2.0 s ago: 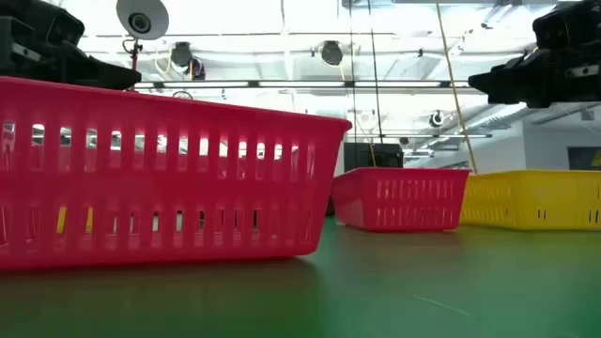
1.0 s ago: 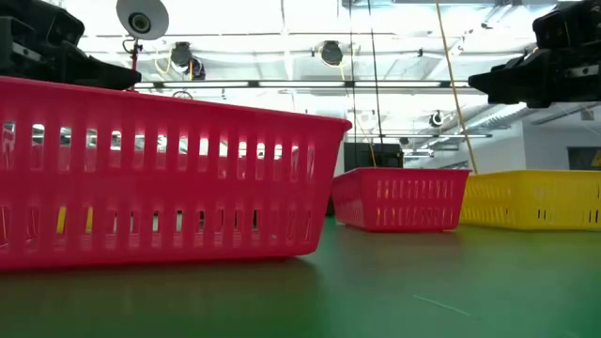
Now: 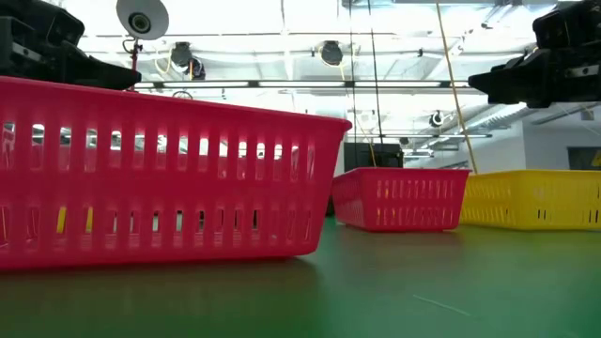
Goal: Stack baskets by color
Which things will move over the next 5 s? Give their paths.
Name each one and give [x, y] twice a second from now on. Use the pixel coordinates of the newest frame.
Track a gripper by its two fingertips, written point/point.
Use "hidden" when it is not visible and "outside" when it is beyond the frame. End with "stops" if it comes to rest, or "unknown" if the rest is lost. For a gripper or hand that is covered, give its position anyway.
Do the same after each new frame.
robot's left gripper: [138, 76]/[136, 75] [138, 76]/[136, 75] [138, 76]/[136, 75] [138, 76]/[136, 75] [138, 76]/[136, 75] [138, 76]/[136, 75] [138, 76]/[136, 75] [138, 72]/[136, 71] [143, 7]/[141, 5] outside outside
robot's right gripper: [476, 92]/[476, 92] [476, 92]/[476, 92] [476, 92]/[476, 92] [476, 90]/[476, 90] [480, 32]/[480, 32] outside outside outside outside outside outside

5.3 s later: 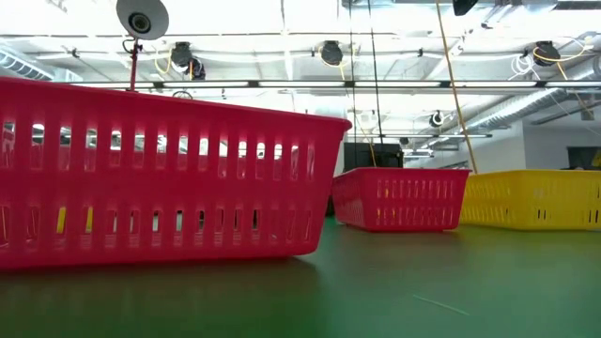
red slotted plastic basket: [401, 199] [401, 199] [401, 199] [401, 199] [401, 199] [401, 199] [401, 199] [401, 199] [401, 199] [394, 199] [368, 174]
robot's right gripper: outside outside outside [397, 17]/[397, 17] [405, 70]/[405, 70] [425, 112]/[425, 112] [455, 147]/[435, 143] [443, 148]/[423, 141] [444, 173]/[425, 166] [435, 182]/[431, 180] [412, 170]/[411, 169]

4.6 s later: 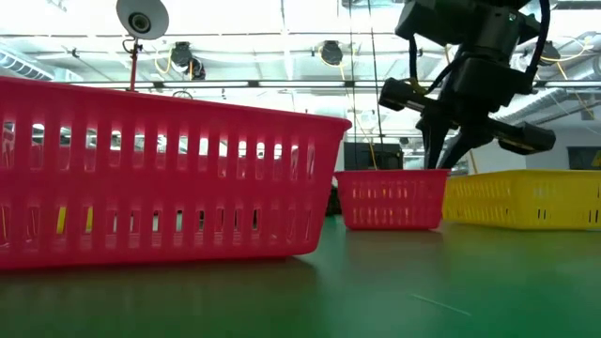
red slotted plastic basket: [393, 199] [362, 168] [355, 120] [377, 91] [407, 82] [439, 84] [449, 93] [454, 117] [456, 152] [456, 167] [458, 172]
robot's right gripper: [432, 181]/[431, 180] [406, 164]/[406, 164] [389, 112]/[388, 112] [399, 61]/[399, 61] [423, 61]/[423, 61] [448, 71]/[447, 71] [456, 77]/[456, 76] [452, 115]/[451, 115] [462, 146]/[462, 145] [461, 154]/[461, 154] [463, 159]/[462, 159]

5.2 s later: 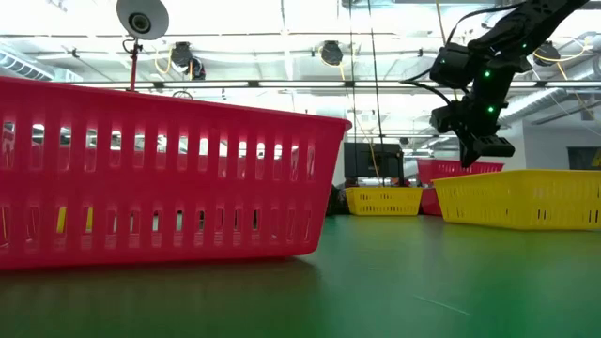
red slotted plastic basket: [459, 175] [461, 180] [458, 188] [459, 193] [460, 197] stops
robot's left gripper: outside outside outside outside outside outside outside outside outside [105, 25]/[99, 24] [142, 69]/[132, 69]
robot's right gripper: [465, 160]/[465, 159] [466, 163]/[466, 162] [467, 173]/[466, 172] [467, 174]/[465, 170] [468, 167]/[464, 159] [451, 146]/[447, 138] [417, 94]/[414, 88] [411, 49]/[407, 51] [432, 20]/[421, 24] [438, 26]/[427, 31] [439, 28]/[428, 33]

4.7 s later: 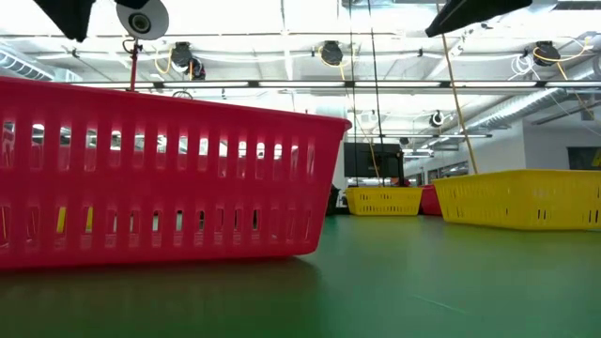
black slotted plastic basket: [233, 202] [233, 202] [233, 202] [233, 202] [233, 202] [233, 202] [233, 202] [233, 202] [233, 202] [235, 190] [259, 153]
robot's left gripper: [77, 40]/[71, 38] [184, 90]/[165, 94] [216, 161]/[197, 165] [217, 182]/[204, 185] [216, 198]/[205, 202] [213, 199]/[207, 201] [223, 175]/[213, 178] [214, 193]/[203, 197] [223, 192]/[213, 197] [218, 194]/[217, 194] [252, 158]/[251, 158]

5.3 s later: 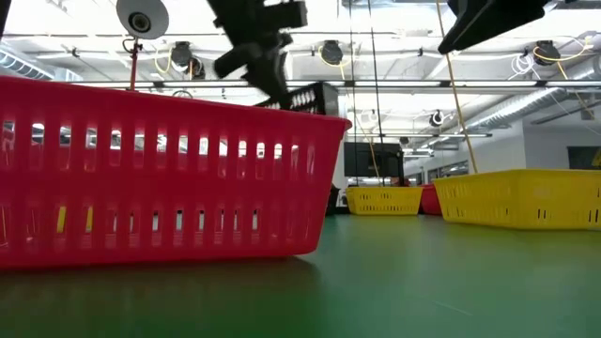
black slotted plastic basket: [293, 107] [295, 79] [299, 58] [307, 80] [316, 121] [315, 124] [314, 127] [311, 139] [308, 158] [306, 163] [308, 166]
robot's left gripper: [288, 105]/[288, 106] [301, 72]/[301, 73] [304, 39]/[304, 39] [316, 82]/[316, 82] [322, 114]/[322, 115] [322, 122]/[322, 122] [321, 123]/[321, 123] [317, 134]/[317, 134] [316, 153]/[316, 154] [314, 158]/[314, 159] [314, 160]/[314, 160]

